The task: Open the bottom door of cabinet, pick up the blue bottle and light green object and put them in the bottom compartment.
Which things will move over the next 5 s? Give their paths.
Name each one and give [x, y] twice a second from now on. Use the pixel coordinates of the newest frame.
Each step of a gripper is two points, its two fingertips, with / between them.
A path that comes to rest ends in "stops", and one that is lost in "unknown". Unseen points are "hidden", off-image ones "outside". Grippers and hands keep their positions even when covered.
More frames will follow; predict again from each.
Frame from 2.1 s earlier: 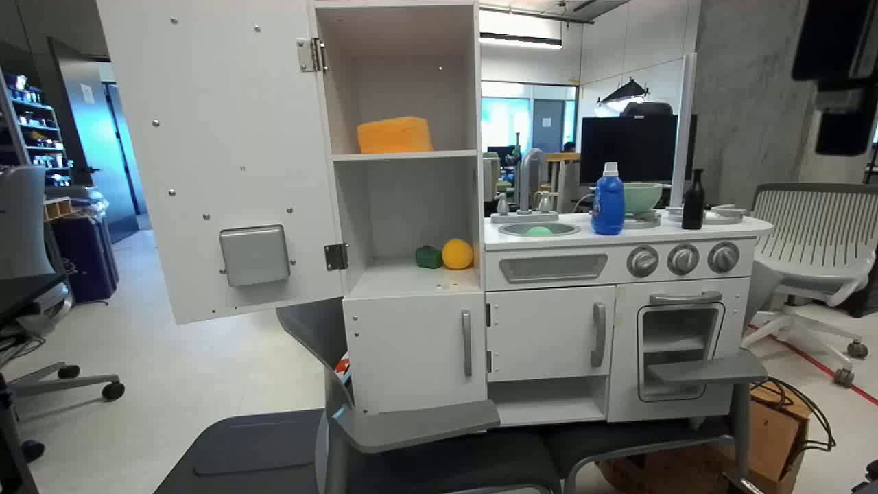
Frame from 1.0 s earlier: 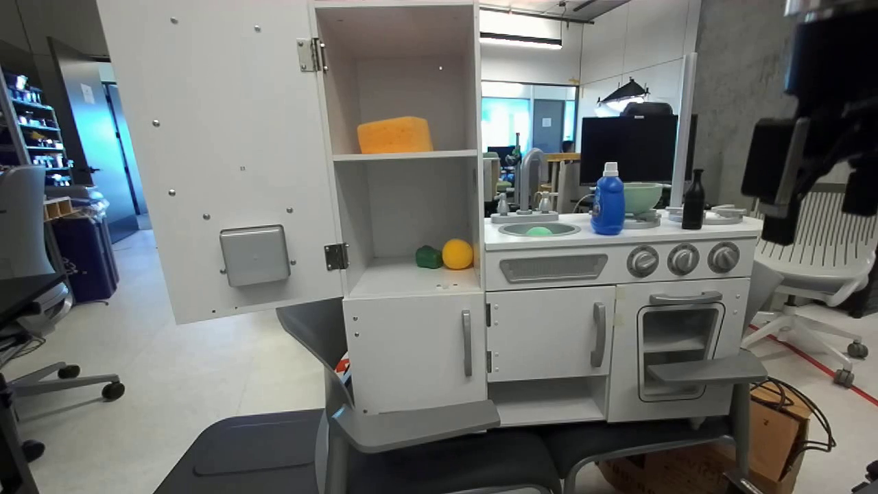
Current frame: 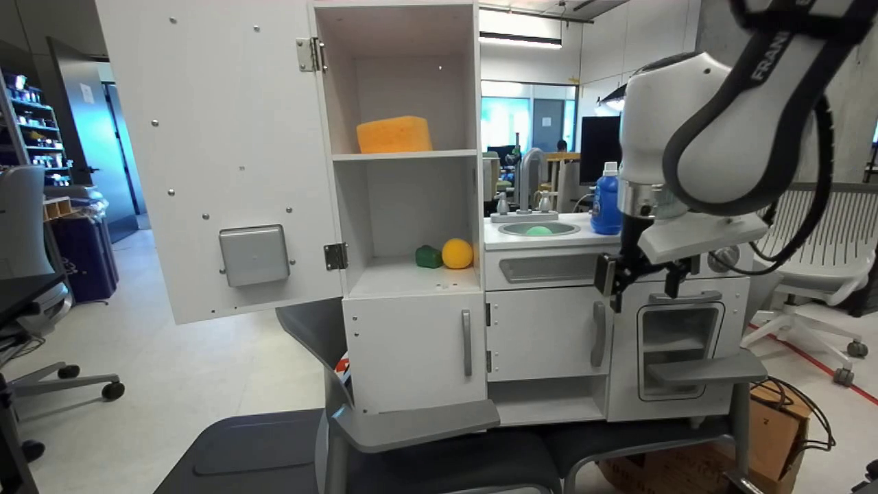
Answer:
white cabinet door with gray handle: [550, 333] [550, 333] [550, 333] [550, 333] [550, 333] [550, 333] [554, 339] [556, 348] [557, 355] stops
gripper: [671, 294]/[620, 308] [635, 318]/[587, 331] [633, 319]/[588, 333] [619, 322]/[574, 335] [613, 328]/[576, 338] [606, 336]/[594, 340] [610, 347]/[599, 349] [614, 378]/[589, 384] [538, 412]/[477, 434] [492, 364]/[425, 397] [571, 207]/[512, 235]

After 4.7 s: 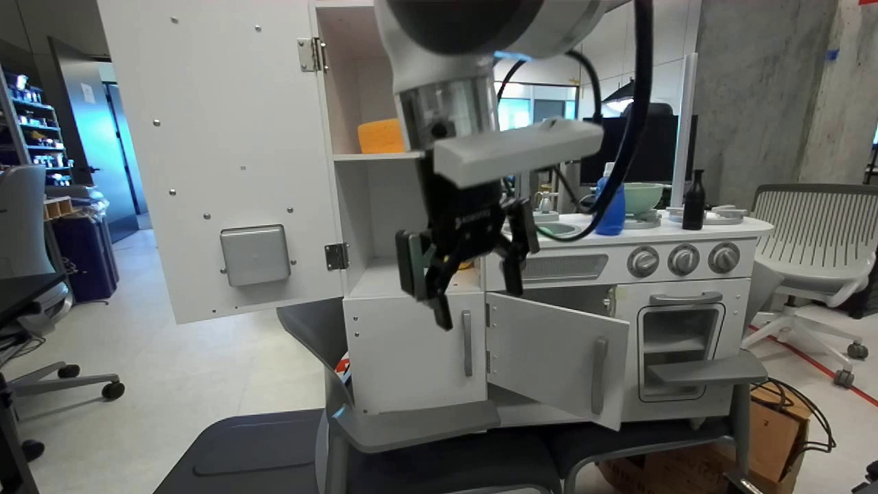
blue bottle: [608, 202] [608, 202] [608, 202] [608, 202] [608, 202] [607, 202] [606, 203] [607, 217] [607, 230] [632, 245] [685, 262]
gripper: [513, 294]/[449, 325] [634, 148]/[575, 172] [741, 118]/[683, 139] [676, 178]/[628, 193] [652, 181]/[607, 196] [630, 187]/[587, 202] [623, 194]/[582, 208] [613, 204]/[590, 212] [601, 209]/[580, 216] [636, 282]/[615, 294] [699, 293]/[679, 309]

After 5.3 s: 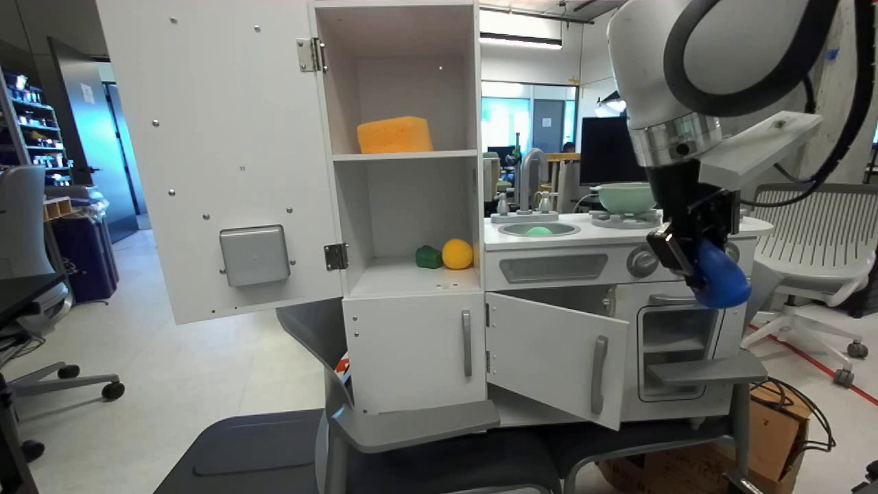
white cabinet door with gray handle: [557, 355] [557, 355] [557, 355] [554, 362] [523, 380] [510, 381] [504, 381] stops
blue bottle: [713, 270] [688, 258] [641, 277] [603, 313] [568, 331] [571, 356] [578, 354] [579, 340] [576, 340] [574, 339] [549, 341]
gripper: [719, 267]/[697, 284] [697, 256]/[672, 270] [653, 275]/[630, 288] [615, 310]/[593, 322] [578, 326]/[554, 337] [577, 350]/[555, 363] [589, 349]/[568, 362] [589, 330]/[569, 343] [583, 333]/[564, 346] [582, 330]/[564, 342] [589, 323]/[556, 344]

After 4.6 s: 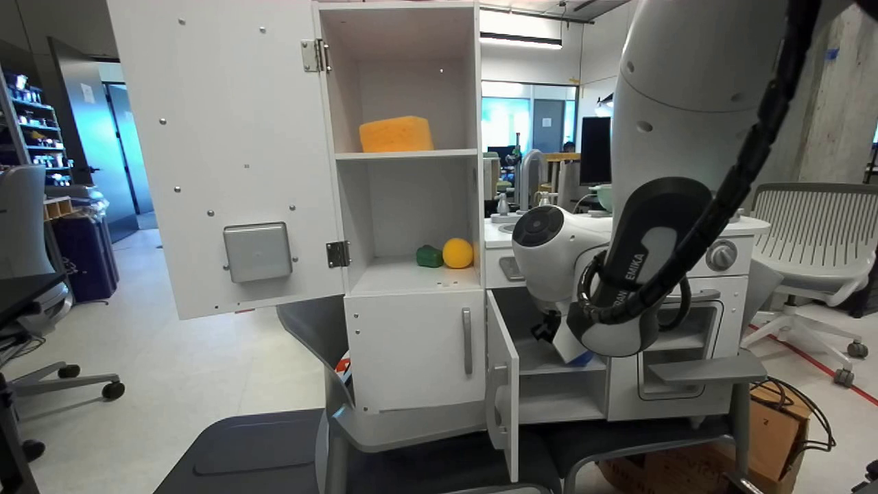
blue bottle: [573, 339] [543, 341] [532, 342] stops
gripper: [582, 329]/[564, 341] [590, 321]/[554, 344] [582, 325]/[546, 350] [557, 314]/[525, 344] [578, 225]/[548, 249] [604, 147]/[572, 163] [568, 204]/[538, 218] [561, 220]/[532, 233] [561, 227]/[533, 241] [555, 228]/[529, 241] [555, 234]/[529, 248]

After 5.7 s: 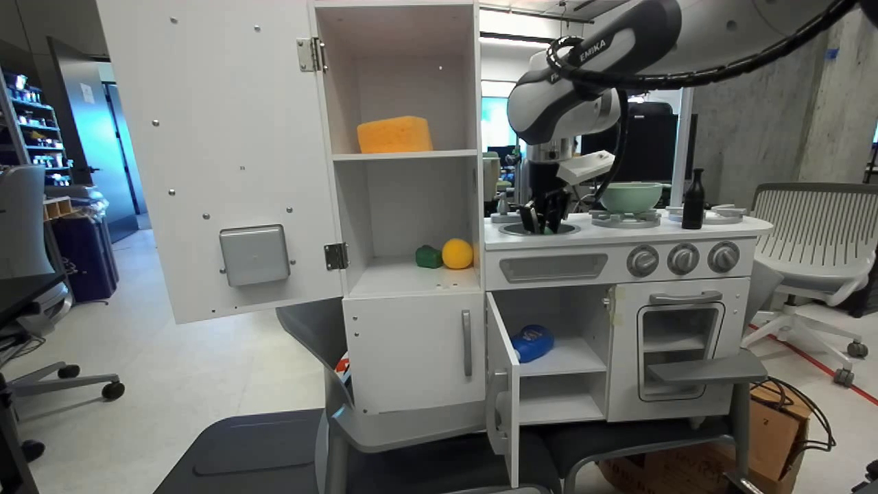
light green ball: [540, 240] [537, 235] [517, 214] [512, 215] [523, 209] [547, 214] [572, 220] [597, 255] [630, 338] [712, 334] [794, 331]
gripper: [553, 239]/[540, 246] [546, 237]/[541, 239] [527, 214]/[522, 216] [522, 215]/[517, 217] [532, 209]/[528, 210] [553, 208]/[551, 208] [581, 220]/[581, 218] [605, 253]/[607, 253] [637, 329]/[640, 334] [732, 385]/[735, 395] outside

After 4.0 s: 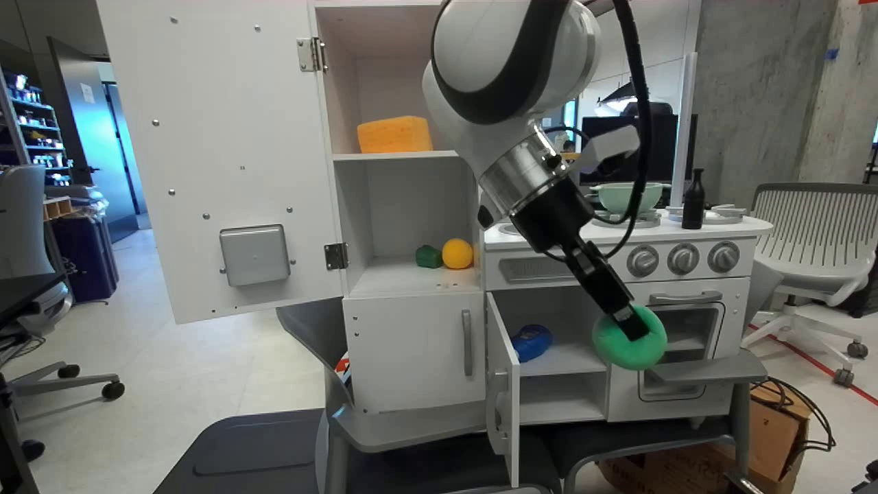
light green ball: [630, 338] [712, 334] [794, 331] [810, 330] [691, 331] [593, 333] [574, 340] [561, 344] hidden hidden hidden
gripper: [637, 329]/[640, 334] [732, 385]/[735, 395] outside [798, 295]/[791, 302] [641, 296]/[635, 302] [601, 335]/[595, 341] [584, 341]/[579, 347] [566, 343]/[562, 350] [570, 342]/[566, 348] [573, 336]/[569, 343] [579, 326]/[572, 342]

